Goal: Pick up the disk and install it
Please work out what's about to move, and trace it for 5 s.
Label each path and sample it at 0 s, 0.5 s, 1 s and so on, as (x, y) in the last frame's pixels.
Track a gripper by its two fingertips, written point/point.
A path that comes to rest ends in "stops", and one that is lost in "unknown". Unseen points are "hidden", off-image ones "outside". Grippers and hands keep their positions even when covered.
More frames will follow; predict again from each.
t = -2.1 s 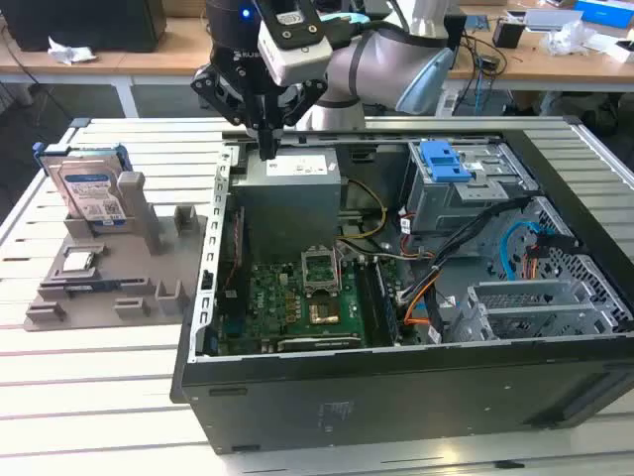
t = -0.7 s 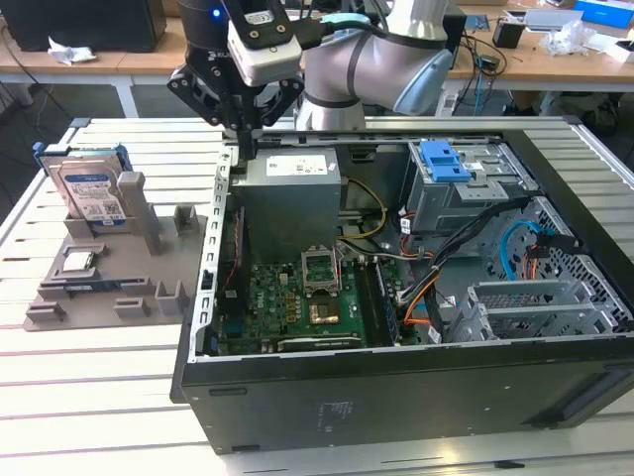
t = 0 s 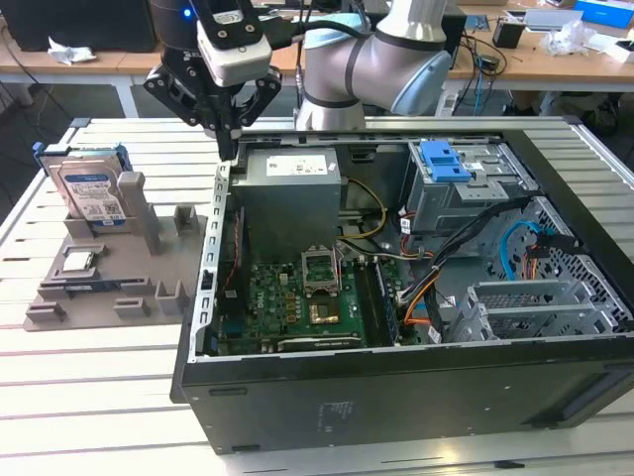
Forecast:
black two-finger gripper: (225, 160)/(233, 159) (214, 160)/(222, 159) (206, 161)/(214, 160) (195, 161)/(203, 160) (185, 161)/(192, 160) (175, 161)/(182, 160) (165, 161)/(173, 160) (155, 161)/(163, 160) (145, 162)/(153, 161) (135, 162)/(143, 161) (125, 162)/(133, 161)

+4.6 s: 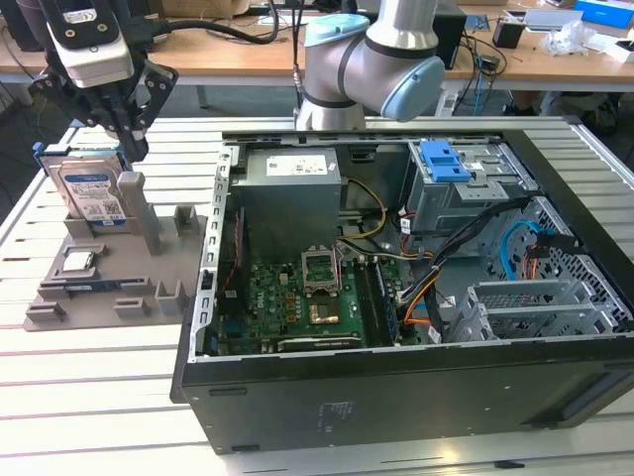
black two-finger gripper: (134, 162)/(142, 161) (123, 162)/(131, 161) (114, 162)/(122, 161) (106, 162)/(114, 161) (98, 162)/(105, 161) (89, 163)/(97, 161) (79, 163)/(86, 161) (68, 163)/(76, 161) (58, 163)/(66, 162) (48, 163)/(56, 162) (39, 164)/(47, 162)

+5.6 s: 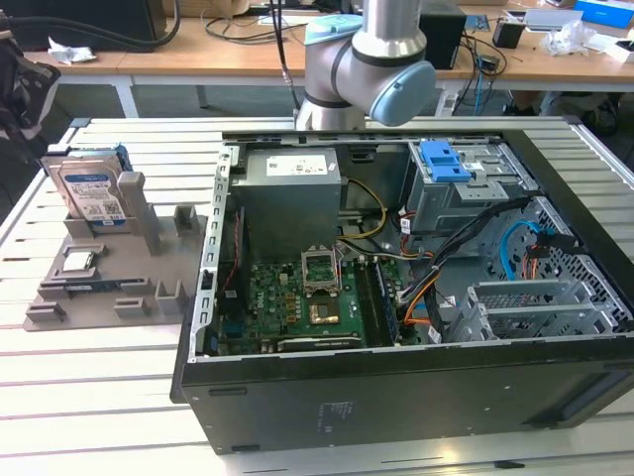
black two-finger gripper: (31, 164)/(39, 162) (23, 164)/(31, 162) (18, 164)/(26, 162) stops

